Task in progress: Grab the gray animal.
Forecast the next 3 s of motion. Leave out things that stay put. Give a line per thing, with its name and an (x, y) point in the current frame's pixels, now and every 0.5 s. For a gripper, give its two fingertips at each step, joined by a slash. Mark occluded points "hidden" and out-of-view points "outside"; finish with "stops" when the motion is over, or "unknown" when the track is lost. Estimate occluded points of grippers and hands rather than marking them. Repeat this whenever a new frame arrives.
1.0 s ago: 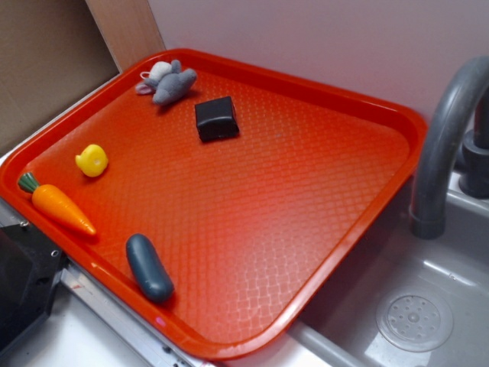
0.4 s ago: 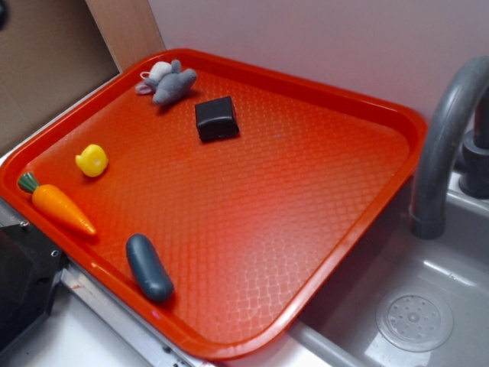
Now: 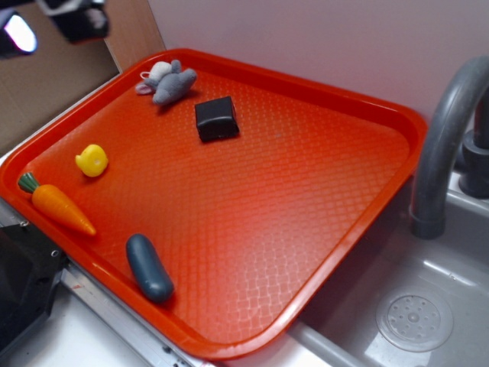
gray plush animal: (167, 83) (167, 83) (167, 83) (167, 83) (172, 86) (172, 83) (160, 65)
robot gripper: (23, 55)/(76, 40) (95, 73)/(145, 49) (124, 73)/(168, 48) (135, 83)/(177, 61) (144, 94)/(182, 76) (148, 90)/(182, 76) (138, 70)/(174, 64)

